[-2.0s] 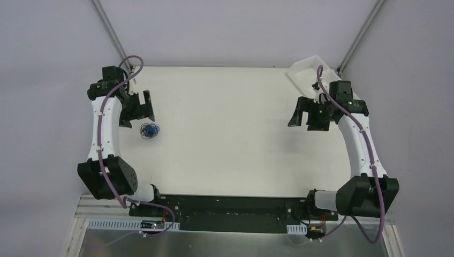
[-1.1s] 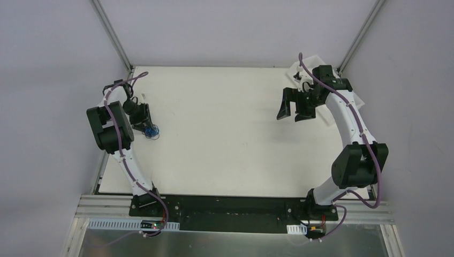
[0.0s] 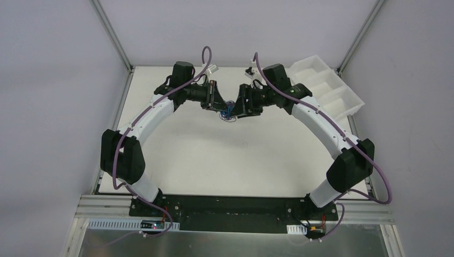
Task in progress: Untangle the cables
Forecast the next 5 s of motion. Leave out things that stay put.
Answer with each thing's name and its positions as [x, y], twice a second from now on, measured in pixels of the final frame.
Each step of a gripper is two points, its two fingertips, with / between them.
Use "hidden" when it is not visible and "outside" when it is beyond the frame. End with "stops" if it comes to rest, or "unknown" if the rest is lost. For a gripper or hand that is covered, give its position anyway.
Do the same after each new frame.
thin dark cable: [228, 112] [229, 112] [232, 114] [217, 115] [201, 116] [186, 126] [172, 137] [169, 142] stops
thin dark cable: [228, 112] [229, 112] [233, 115] [238, 117] [243, 119] [252, 127] [248, 131] [235, 136] [237, 144] [233, 140] [195, 97]
thin dark cable: [228, 111] [229, 111] [233, 114] [248, 117] [264, 119] [265, 120] [255, 120] [249, 127] [250, 144] [258, 144] [279, 144]
thin blue cable: [228, 110] [229, 110] [233, 113] [246, 118] [261, 123] [265, 124] [254, 122] [250, 130] [254, 146] [261, 146] [275, 149]
thin blue cable: [228, 110] [229, 110] [233, 113] [248, 117] [265, 121] [267, 122] [256, 121] [252, 129] [256, 146] [265, 146] [282, 152]
robot's left gripper: [229, 109]/[230, 109] [221, 110]/[226, 108] [219, 112]/[227, 110] [225, 114]/[226, 114] [170, 108]/[170, 108] [144, 118]/[145, 118] [156, 119]/[162, 117] [189, 128]/[200, 127] [222, 139]/[233, 139] [228, 141]/[228, 141] [168, 88]/[168, 87]
robot's right gripper: [229, 115]/[237, 116] [234, 115]/[234, 115] [235, 117]/[235, 117] [236, 119]/[236, 119] [277, 119]/[277, 119] [301, 128]/[301, 128] [279, 125]/[279, 125] [261, 137]/[262, 137] [264, 146]/[265, 146] [275, 148]/[275, 148] [293, 157]/[294, 157]

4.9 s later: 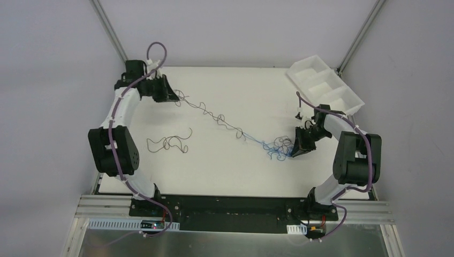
thin dark cable: [209, 114] [156, 50] [177, 95] [185, 111] stops
thin dark cable: [277, 143] [284, 148] [277, 141] [267, 145] [271, 147] [273, 147] [274, 148] [259, 123] [255, 105] [251, 88] [249, 82]
thin blue cable: [275, 149] [277, 150] [271, 144] [271, 150] [265, 152] [265, 153] [265, 153] [280, 154] [285, 155] [290, 155] [290, 153]
thin blue cable: [281, 151] [285, 154] [277, 145] [276, 153] [278, 155] [277, 155] [277, 156] [285, 155] [292, 157] [298, 161] [298, 158]
robot's left gripper: [179, 99]/[179, 99] [141, 43]/[142, 43] [154, 63]/[163, 60] [219, 124]/[229, 126] [245, 142]/[255, 142] [261, 142]/[271, 142] [266, 143]/[266, 143] [222, 90]/[222, 90] [210, 50]/[210, 50] [209, 25]/[209, 25] [205, 5]/[205, 5]
robot's right gripper: [292, 155]/[292, 155] [296, 160]/[296, 160] [288, 147]/[288, 147] [279, 154]/[281, 154] [278, 151]/[288, 153] [280, 154]/[286, 155] [283, 154]/[283, 154] [297, 152]/[297, 152] [301, 156]/[303, 156] [302, 158]/[308, 158] [302, 158]/[309, 158]

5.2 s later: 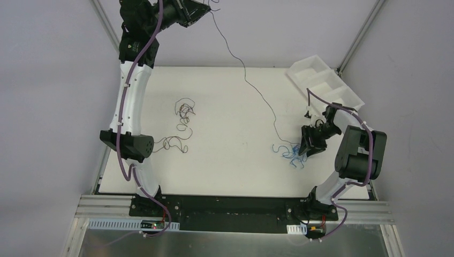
thin dark cable: [250, 82] [253, 105] [257, 113] [251, 111] [248, 110] [248, 110] [248, 110] [250, 111] [251, 112] [248, 113] [245, 115]
thin blue cable: [289, 153] [282, 148] [281, 148] [274, 149] [271, 150] [270, 151] [268, 152] [240, 125] [216, 110] [232, 150] [233, 150]
thin blue cable: [297, 155] [287, 143] [287, 143] [282, 142] [281, 141] [281, 140] [282, 140] [285, 141] [286, 142] [278, 139] [273, 141]
robot's left gripper: [210, 6]/[210, 6] [231, 61]/[232, 61] [233, 118]/[243, 120] [260, 138]/[269, 139] [272, 150]/[277, 152] [266, 155]/[266, 155] [263, 155]/[263, 156] [229, 119]/[230, 119] [214, 104]/[214, 105] [229, 125]/[234, 138] [261, 133]/[262, 148]
robot's right gripper: [299, 154]/[306, 155] [291, 145]/[301, 147] [287, 146]/[298, 150] [283, 151]/[283, 151] [280, 149]/[280, 149] [282, 146]/[287, 148] [286, 143]/[294, 145] [296, 145]/[296, 145] [294, 146]/[294, 146] [288, 142]/[288, 142] [282, 141]/[282, 141]

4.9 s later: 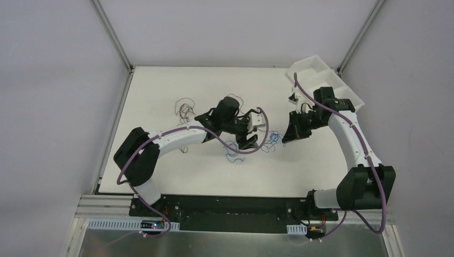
thin dark cable: [245, 115] [245, 117] [238, 109] [232, 103] [224, 102] stops
thin blue cable: [273, 141] [272, 141] [297, 125] [319, 107] [337, 84] [348, 96] [340, 107] [342, 105] hidden hidden [343, 104]
robot's left gripper: [257, 130]/[259, 146] [266, 141]/[266, 141] [230, 112]/[231, 112] [219, 96]/[229, 106] [217, 89]/[230, 98] [213, 91]/[228, 99] [212, 93]/[227, 100] [206, 103]/[221, 108] [180, 112]/[197, 113] [176, 119]/[192, 117] [176, 119]/[192, 118]
robot's right gripper: [283, 141]/[283, 141] [282, 142]/[283, 142] [308, 125]/[308, 125] [325, 94]/[326, 94] [353, 77]/[353, 77] [364, 89]/[364, 89] [351, 96]/[361, 101] [308, 95]/[323, 98] [248, 143]/[259, 136] [224, 150]/[234, 138] [231, 149]/[231, 149]

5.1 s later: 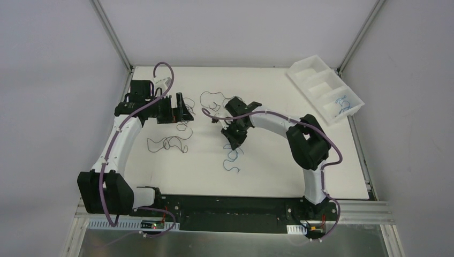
thin dark cable: [223, 102] [223, 102] [223, 102] [223, 102] [223, 102] [223, 102] [223, 102] [223, 102] [235, 96] [266, 85] [296, 69]
thin blue cable: [233, 156] [274, 115] [336, 82] [339, 96] [340, 105] stops
robot's left gripper: [177, 120]/[193, 118] [189, 118]/[204, 120] [190, 111]/[206, 114] [189, 111]/[205, 113] [185, 108]/[201, 109] [172, 110]/[188, 106] [171, 112]/[188, 108] [172, 113]/[188, 109] [174, 113]/[189, 109] [188, 111]/[202, 112] [188, 110]/[203, 111]
robot's right gripper: [233, 149]/[233, 148] [278, 108]/[278, 108] [349, 76]/[349, 76] [347, 88]/[353, 87] [315, 86]/[331, 85] [238, 97]/[252, 92] [233, 113]/[244, 103] [234, 107]/[240, 98] [239, 103]/[239, 102] [276, 67]/[276, 67] [295, 40]/[295, 40]

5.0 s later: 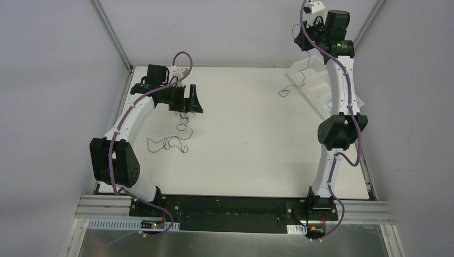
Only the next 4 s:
thin dark cable: [298, 68] [286, 83] [284, 98] [278, 99] [278, 99] [277, 95] [284, 84] [292, 62] [300, 64]
robot's right gripper: [295, 41]/[295, 41] [278, 73]/[278, 73] [275, 91]/[286, 90] [273, 94]/[288, 93] [270, 93]/[284, 93] [276, 94]/[277, 94] [283, 77]/[283, 77] [297, 48]/[298, 48] [301, 52]/[301, 52]

